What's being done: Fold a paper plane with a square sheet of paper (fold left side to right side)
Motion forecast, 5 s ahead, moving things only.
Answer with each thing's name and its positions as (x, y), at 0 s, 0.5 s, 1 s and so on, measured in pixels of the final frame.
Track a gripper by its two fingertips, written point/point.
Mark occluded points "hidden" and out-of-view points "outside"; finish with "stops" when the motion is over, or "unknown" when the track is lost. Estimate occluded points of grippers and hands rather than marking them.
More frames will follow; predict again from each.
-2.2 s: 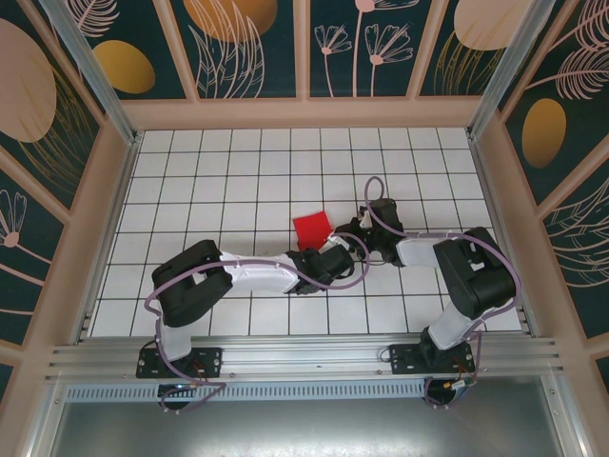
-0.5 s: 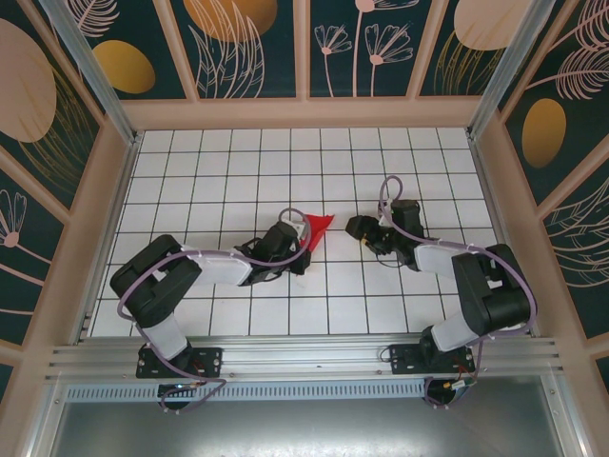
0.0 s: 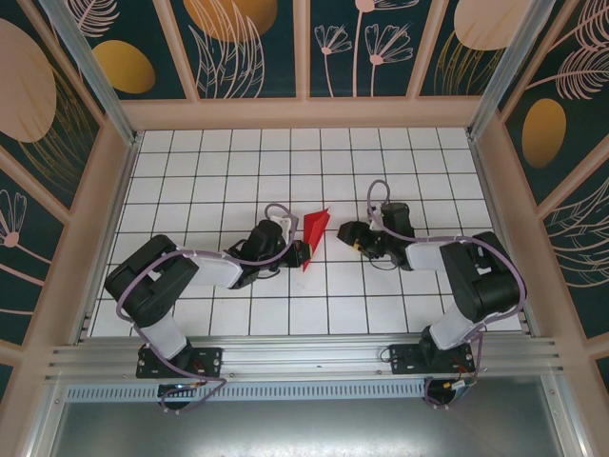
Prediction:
robot's left gripper: (310, 250)/(310, 250) (308, 254)/(309, 254) (309, 253)/(309, 253) (308, 255)/(308, 254) (307, 254)/(310, 253) (300, 245)/(307, 242) (304, 240)/(310, 238) (308, 237)/(308, 237) stops
robot's right gripper: (337, 233)/(350, 241) (328, 231)/(340, 238) (320, 227)/(330, 233) (317, 225)/(326, 231) (316, 225)/(325, 231) (316, 225)/(324, 231) (316, 225)/(324, 231) (314, 224)/(324, 231) (312, 222)/(325, 231) (316, 218)/(330, 226) (319, 222)/(326, 225)

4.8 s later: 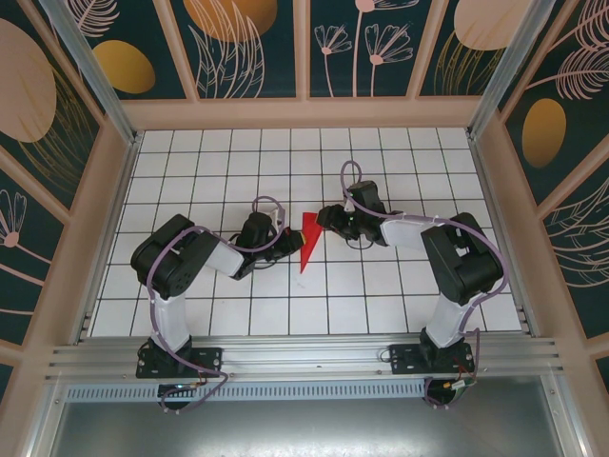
robot's left gripper: (303, 239)/(304, 239) (304, 239)/(305, 239) (304, 239)/(305, 239) (305, 238)/(305, 238) (292, 231)/(298, 228) (312, 241)/(314, 240) (313, 249)/(316, 247) (313, 256)/(315, 254) stops
robot's right gripper: (319, 220)/(329, 226) (315, 222)/(319, 224) (313, 226)/(316, 227) (314, 227)/(317, 228) (314, 228)/(316, 229) (314, 228)/(316, 229) (314, 228)/(316, 229) (314, 228)/(316, 229) (320, 228)/(320, 229) (311, 232)/(311, 232) (312, 231)/(312, 231)

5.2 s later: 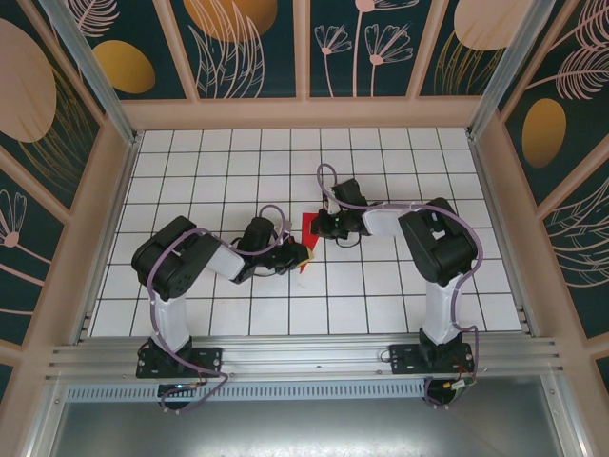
robot's left gripper: (311, 257)/(312, 257) (311, 257)/(312, 257) (311, 256)/(311, 255) (311, 256)/(311, 256) (311, 256)/(311, 255) (309, 256)/(310, 256) (311, 250)/(313, 249) (310, 261)/(311, 260) (307, 264)/(308, 263) (307, 266)/(309, 265) (308, 272)/(309, 271)
robot's right gripper: (313, 231)/(313, 231) (315, 224)/(315, 224) (321, 215)/(321, 215) (330, 202)/(330, 202) (321, 211)/(321, 211) (314, 227)/(315, 227) stops

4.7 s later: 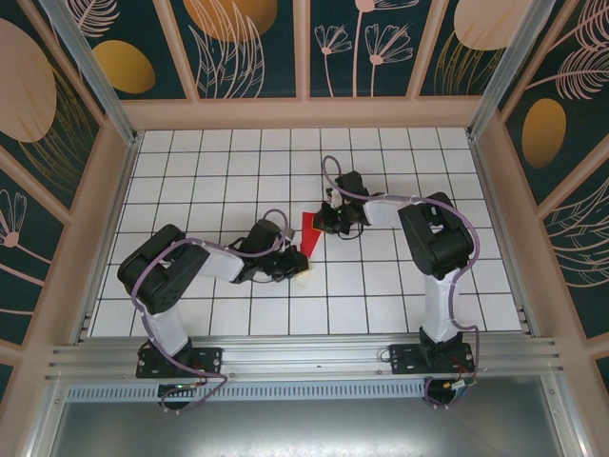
red origami paper: (311, 234) (311, 234) (311, 234) (311, 234) (312, 233) (315, 231) (316, 231) (313, 241) (312, 248) (313, 249) (316, 245)
robot's left gripper: (309, 268)/(310, 268) (306, 270)/(308, 269) (312, 258)/(313, 257) (310, 262)/(311, 262) (304, 274)/(304, 274) (279, 231)/(284, 229) (260, 216)/(266, 213) (251, 213)/(259, 209) (246, 214)/(260, 208) (225, 206)/(251, 195) (221, 209)/(247, 198)
robot's right gripper: (314, 227)/(314, 227) (314, 227)/(314, 227) (314, 227)/(314, 227) (314, 227)/(314, 227) (314, 226)/(314, 226) (319, 200)/(334, 204) (321, 230)/(334, 234) (315, 233)/(315, 233) (333, 242)/(344, 246) (304, 257)/(322, 256) (307, 263)/(320, 262)

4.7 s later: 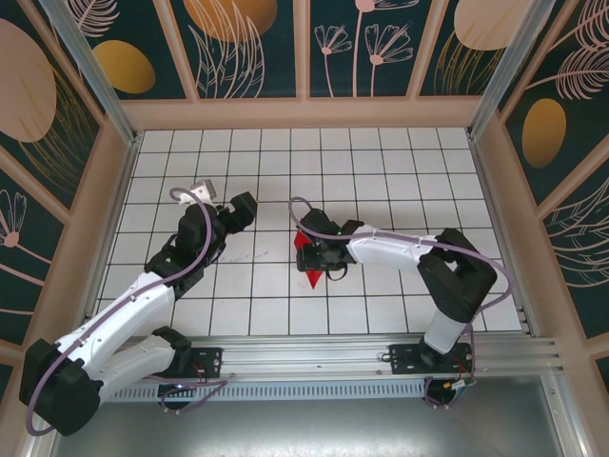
red origami paper: (313, 249) (318, 242) (324, 224) (334, 190) (338, 181) stops
robot's left gripper: (222, 207)/(248, 196) (220, 209)/(247, 197) (218, 209)/(246, 198) (219, 212)/(248, 200) (220, 213)/(249, 202) (222, 214)/(252, 203) (212, 204)/(240, 191) (158, 200)/(186, 179) (144, 221)/(178, 206) (158, 215)/(193, 208) (157, 212)/(192, 204)
robot's right gripper: (304, 264)/(322, 263) (312, 263)/(317, 262) (330, 216)/(330, 216) (341, 187)/(341, 187) (340, 195)/(340, 195) (337, 197)/(343, 197) (340, 189)/(359, 189) (409, 192)/(441, 203) (417, 208)/(448, 216) (411, 207)/(442, 212) (410, 207)/(441, 211)

